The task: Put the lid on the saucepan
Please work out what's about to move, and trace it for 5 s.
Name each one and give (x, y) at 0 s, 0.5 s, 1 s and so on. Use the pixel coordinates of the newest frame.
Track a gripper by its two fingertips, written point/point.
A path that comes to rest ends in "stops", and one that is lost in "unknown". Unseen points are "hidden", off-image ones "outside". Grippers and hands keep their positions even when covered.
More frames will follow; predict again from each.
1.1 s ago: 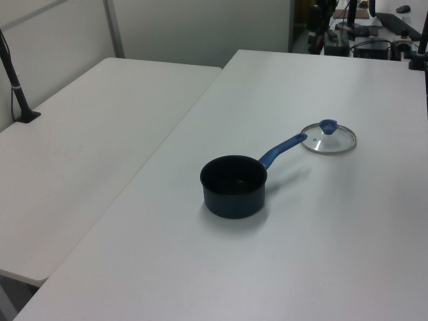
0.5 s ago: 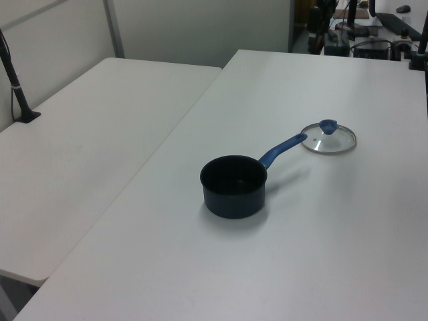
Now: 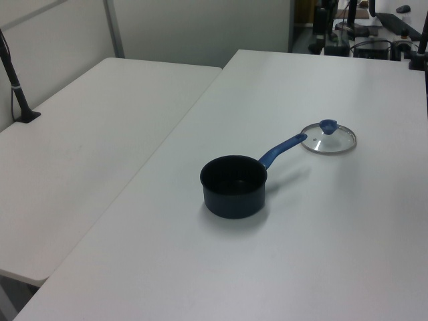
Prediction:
glass lid with blue knob: (328, 138) (328, 138) (328, 138) (328, 138) (322, 115) (313, 82) (271, 95) (234, 162) (232, 177) (232, 174) (232, 174)
gripper: (327, 34)/(319, 47) (341, 49)/(344, 62) (336, 102)/(343, 116) (328, 121)/(335, 134) (326, 124)/(330, 134) (319, 78)/(321, 87) (277, 79)/(272, 88) (240, 149)/(228, 160) (235, 163)/(222, 174) (236, 157)/(221, 170) (241, 110)/(220, 122)

